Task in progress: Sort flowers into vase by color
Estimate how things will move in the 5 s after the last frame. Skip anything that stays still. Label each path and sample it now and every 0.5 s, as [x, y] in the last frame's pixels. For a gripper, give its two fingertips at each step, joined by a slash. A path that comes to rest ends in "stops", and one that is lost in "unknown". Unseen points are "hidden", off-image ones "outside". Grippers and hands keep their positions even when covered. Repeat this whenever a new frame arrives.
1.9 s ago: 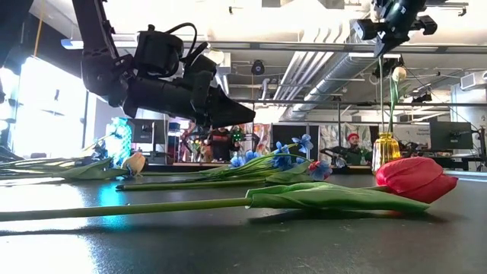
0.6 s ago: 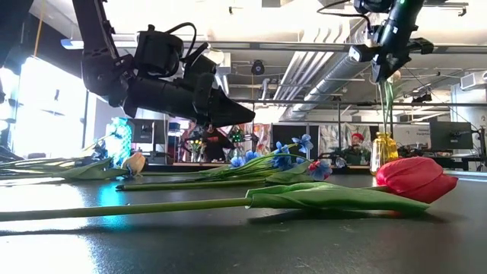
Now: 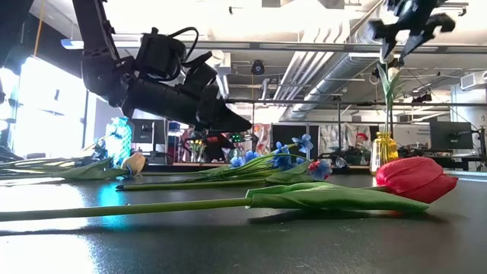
cream tulip: [88, 170] [88, 170] [88, 170] [88, 170] [88, 170] [88, 170] [105, 167] [141, 145] [238, 62] [268, 45] [278, 49]
left gripper: [252, 124]/[250, 129] [248, 122]/[246, 127] [238, 104]/[234, 110] [212, 121]/[208, 125] [110, 157]/[104, 158] [65, 169]/[59, 168] [69, 173]/[65, 172] [98, 154]/[94, 153] [224, 79]/[221, 83] [256, 67]/[253, 73] [259, 73]/[256, 79]
right gripper: [383, 60]/[402, 57] [377, 35]/[390, 41] [355, 76]/[364, 84] [351, 105]/[359, 117] [345, 113]/[353, 125] [343, 115]/[352, 125] [343, 115]/[352, 126] [343, 115]/[352, 126] [336, 85]/[336, 102] [316, 73]/[315, 87] [293, 67]/[294, 75]

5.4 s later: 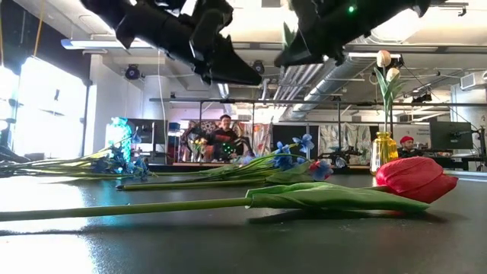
cream tulip: [286, 52] [327, 58] [368, 53] [379, 67] [376, 81] [374, 99] [366, 111] stops
red tulip: [237, 179] [254, 178] stops
left gripper: [262, 78]/[258, 84] [257, 99]/[253, 105] [251, 144]/[247, 148] [252, 143]/[249, 147] [255, 140]/[251, 144] [256, 139]/[253, 142] [253, 143]/[250, 147] [216, 135]/[211, 139] [161, 125]/[156, 127] [91, 129]/[85, 126] [75, 158]/[65, 151]
right gripper: [275, 62]/[277, 65] [319, 49]/[323, 51] [361, 44]/[365, 45] [372, 56]/[376, 56] [369, 72]/[373, 71] [366, 85]/[374, 83] [359, 70]/[375, 67] [339, 61]/[352, 64] [321, 62]/[329, 71] [320, 82]/[327, 95] [324, 84]/[329, 97]

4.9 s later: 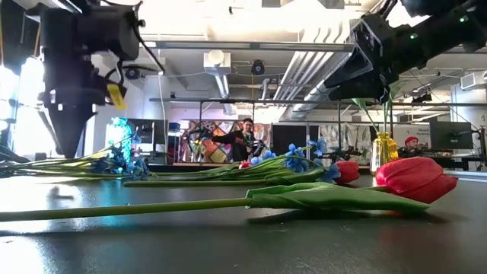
bunch of blue flowers: [85, 163] [101, 152] [116, 141] [141, 108] [161, 63] [150, 51] [136, 57] [132, 76] [133, 91] [137, 99] [139, 100]
left gripper: [72, 161]/[61, 153] [91, 150]/[82, 145] [110, 139]/[104, 137] [139, 106]/[135, 105] [165, 56]/[160, 56] [156, 39]/[149, 40] [142, 43]/[133, 44] [136, 60]/[126, 61] [135, 73]/[123, 75] [137, 73]/[122, 75] [138, 67]/[124, 71]
right gripper: [323, 84]/[329, 97] [327, 84]/[332, 97] [331, 83]/[335, 96] [334, 83]/[338, 96] [335, 86]/[339, 99] [337, 90]/[341, 102] [339, 95]/[344, 106] [340, 96]/[344, 106] [340, 97]/[345, 108] [341, 101]/[348, 111] [342, 103]/[349, 113]

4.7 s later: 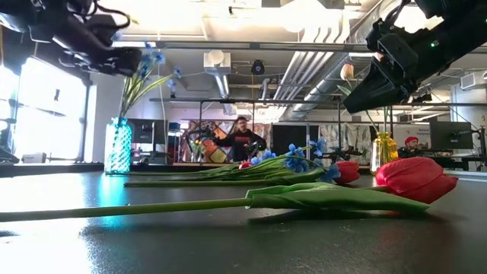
bunch of blue flowers: [256, 165] [256, 165] [256, 165] [256, 165] [256, 165] [256, 165] [256, 165] [258, 165] [254, 152] [237, 111] [215, 61]
left gripper: [138, 69]/[122, 72] [139, 66]/[126, 70] [146, 62]/[137, 68] [162, 46]/[161, 55] [189, 84]/[184, 90] [216, 122]/[208, 126] [243, 159]/[232, 161] [244, 170]/[236, 172] [243, 161]/[238, 164] [231, 116]/[228, 119] [213, 67]/[210, 72]
right gripper: [342, 103]/[349, 113] [342, 103]/[349, 113] [342, 103]/[349, 113] [339, 98]/[346, 109] [339, 98]/[346, 109] [339, 98]/[347, 109] [339, 98]/[347, 110] [340, 99]/[347, 110] [338, 97]/[345, 108] [318, 80]/[324, 93] [272, 50]/[277, 66]

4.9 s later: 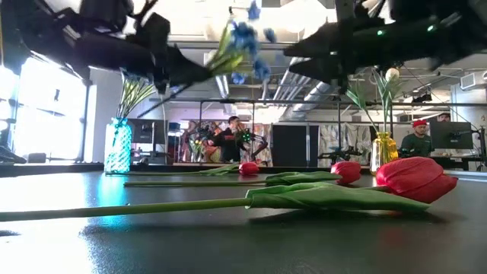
bunch of blue flowers: [216, 65] [208, 46] [208, 44] [210, 54] [211, 68] [212, 78] [215, 78] [223, 81] [225, 80] [223, 77] [221, 72]
left gripper: [213, 72]/[210, 77] [215, 46]/[212, 52] [216, 48]/[213, 53] [213, 66]/[210, 71] [208, 87]/[200, 93] [189, 101]/[176, 106] [150, 107]/[133, 111] [119, 126]/[96, 132] [115, 139]/[87, 143] [118, 143]/[88, 146] [123, 145]/[95, 148]
right gripper: [283, 52]/[288, 68] [229, 43]/[233, 57] [206, 33]/[213, 49] [204, 46]/[207, 54] [205, 64]/[208, 69] [205, 73]/[208, 78] [207, 73]/[210, 78] [215, 78]/[218, 82] [217, 78]/[220, 83] [215, 74]/[218, 78] [213, 68]/[216, 73]

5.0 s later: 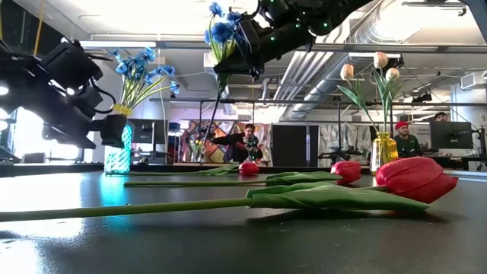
bunch of blue flowers: [139, 101] [139, 101] [141, 101] [143, 101] [146, 100] [149, 99] [150, 99] [150, 100] [148, 101] [141, 101] [136, 100]
bunch of blue flowers: [221, 72] [221, 72] [221, 72] [201, 66] [179, 59] [170, 47] [167, 53] [165, 62] [161, 72] [157, 75] [152, 75]
blue glass vase: [118, 147] [118, 147] [120, 147] [124, 147] [129, 146] [131, 146] [134, 146] [137, 146] [139, 146] [136, 146] [132, 145]
left gripper: [123, 145]/[95, 148] [132, 140]/[107, 142] [134, 139]/[109, 141] [138, 148]/[116, 148] [143, 158]/[123, 155] [145, 160]/[126, 157] [147, 160]/[130, 157] [150, 160]/[134, 157] stops
right gripper: [213, 68]/[215, 72] [214, 68]/[216, 73] [214, 69]/[216, 74] [195, 61]/[197, 66] [173, 52]/[176, 57] [164, 37]/[167, 42] [164, 43]/[166, 48] [164, 52]/[166, 58] [158, 63]/[160, 69] [152, 68]/[155, 74] [149, 69]/[151, 75]

